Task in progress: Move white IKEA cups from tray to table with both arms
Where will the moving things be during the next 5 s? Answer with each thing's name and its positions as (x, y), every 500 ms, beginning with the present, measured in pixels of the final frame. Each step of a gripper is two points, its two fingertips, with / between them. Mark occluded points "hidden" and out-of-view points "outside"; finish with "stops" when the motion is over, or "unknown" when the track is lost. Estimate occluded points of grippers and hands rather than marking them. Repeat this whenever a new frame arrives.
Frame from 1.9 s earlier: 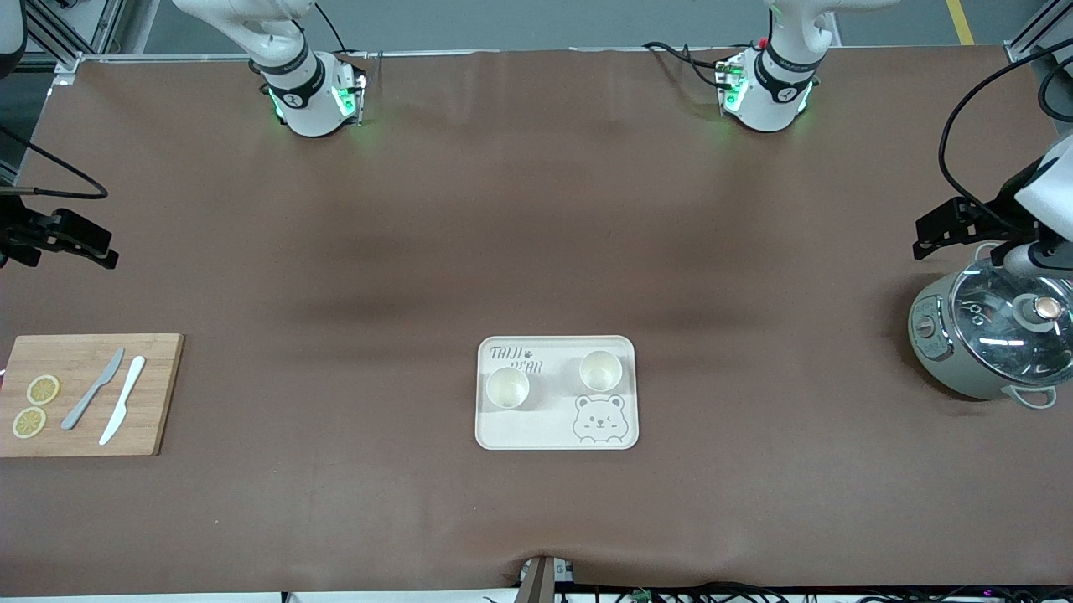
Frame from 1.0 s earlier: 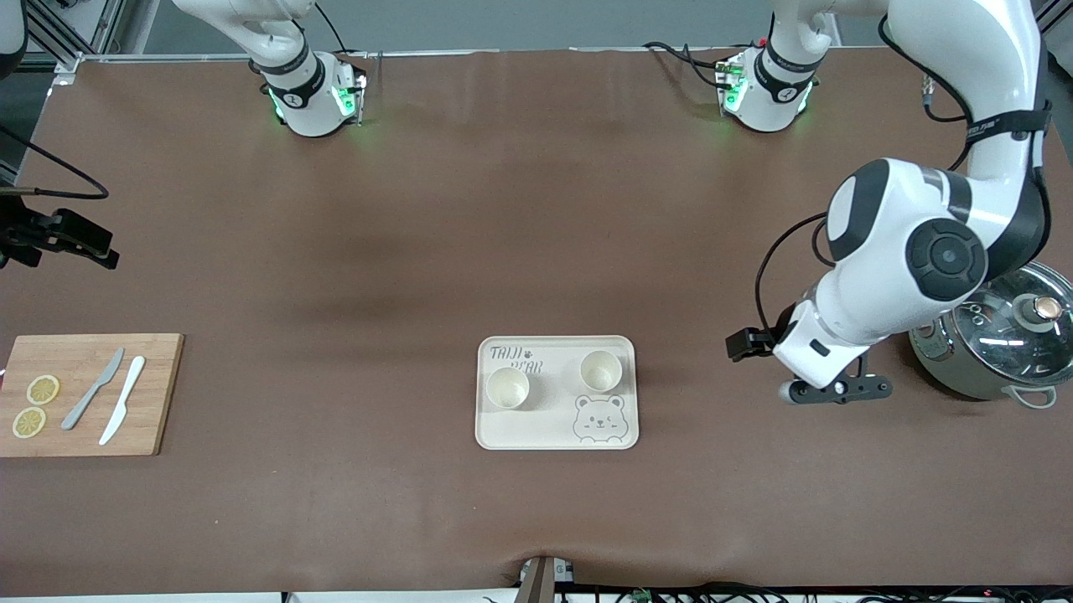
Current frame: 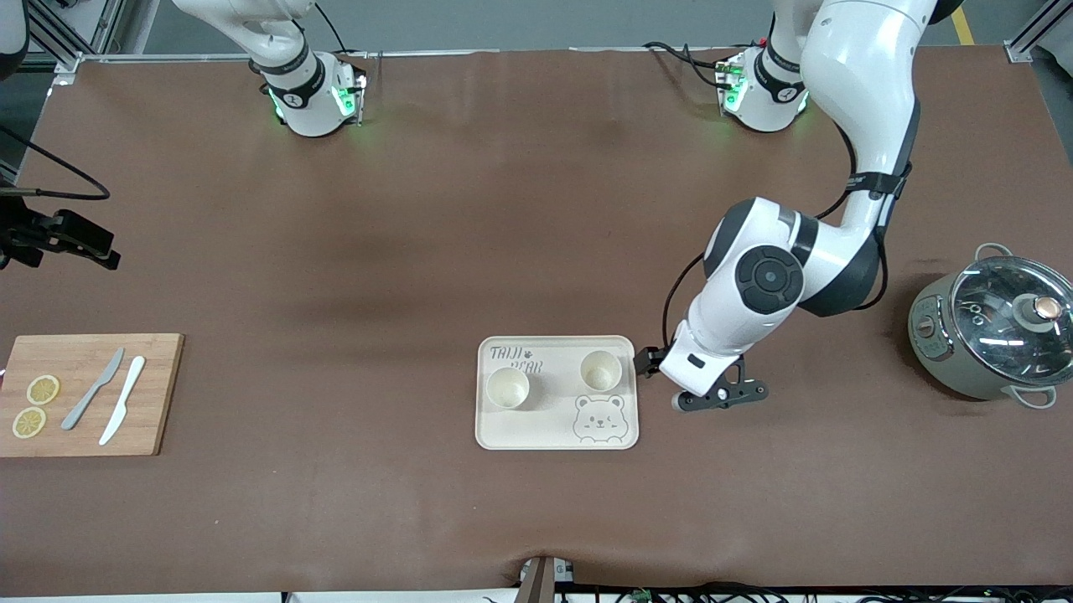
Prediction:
white cup: (600, 370) (600, 370) (600, 370) (600, 370) (600, 370) (601, 370) (604, 367) (620, 368) (688, 373) (784, 339) (822, 314)
robot's left gripper: (647, 373)/(698, 365) (626, 381)/(674, 372) (601, 378)/(646, 369) (596, 367)/(641, 360) (600, 364)/(644, 357) (603, 365)/(641, 358) (618, 365)/(624, 364) (626, 368)/(628, 367) (701, 372)/(704, 371) (815, 342)/(818, 341) (850, 311)/(852, 311)
robot's right gripper: (44, 261)/(115, 263) (107, 284)/(177, 285) (231, 307)/(294, 315) (342, 342)/(397, 353) (430, 364)/(479, 372) (452, 368)/(500, 374) (458, 374)/(504, 381) (465, 377)/(510, 383) stops

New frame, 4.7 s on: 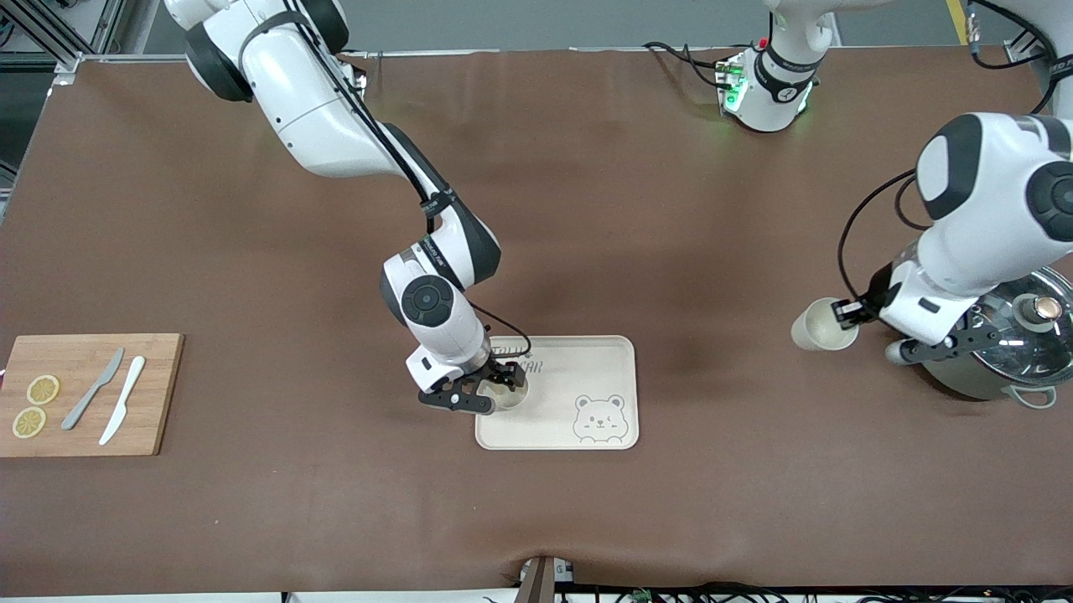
white cup: (508, 389) (508, 388) (501, 384) (442, 372) (384, 360) (308, 357) (211, 364) (206, 370) (227, 375) (246, 381) (252, 386)
white cup: (823, 325) (820, 306) (789, 298) (781, 299) (774, 299) (769, 302) stops
robot's left gripper: (842, 325)/(845, 324) (839, 307)/(842, 307) (805, 298)/(807, 298) (795, 287)/(797, 287) (786, 298)/(788, 298) (785, 304)/(787, 304) (782, 310)/(784, 310) (775, 313)/(790, 311) (774, 300)/(815, 296) (797, 286)/(843, 281) (845, 282)/(900, 277)
robot's right gripper: (468, 380)/(512, 386) (480, 383)/(504, 386) (491, 385)/(493, 385) (486, 392)/(488, 393) (415, 377)/(417, 377) (263, 352)/(265, 351) (172, 368)/(174, 368) (196, 385)/(198, 385) (213, 391)/(215, 390) (232, 390)/(233, 389) (239, 395)/(241, 394)

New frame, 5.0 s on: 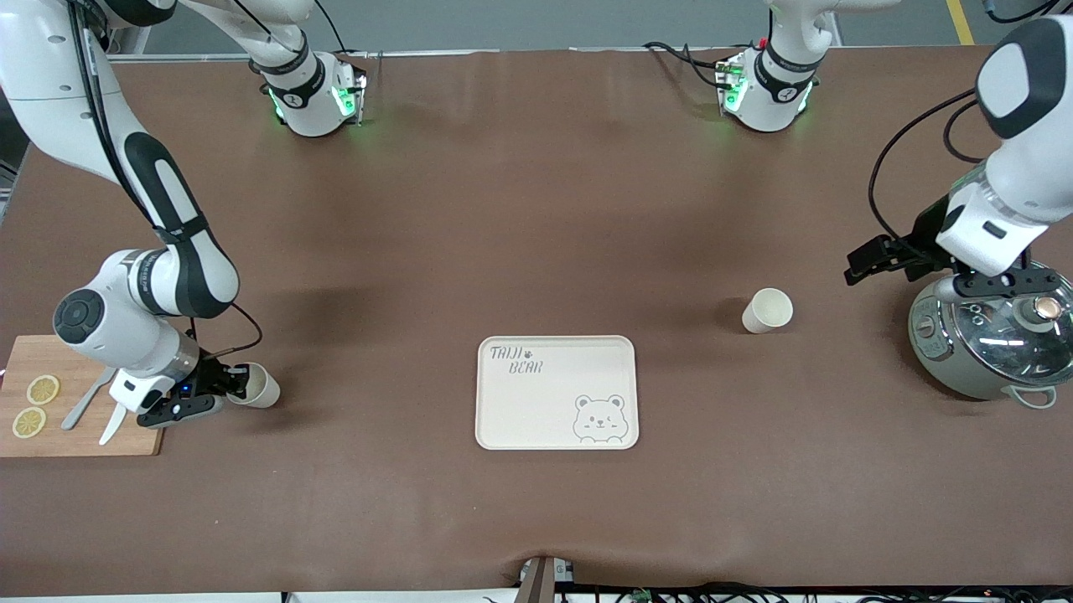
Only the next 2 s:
robot's left gripper: (849, 281)/(904, 277) (872, 266)/(940, 269) (885, 259)/(956, 266) stops
robot's right gripper: (240, 395)/(241, 394) (225, 400)/(252, 393) (189, 409)/(237, 396) (119, 386)/(176, 371) (42, 306)/(115, 290)

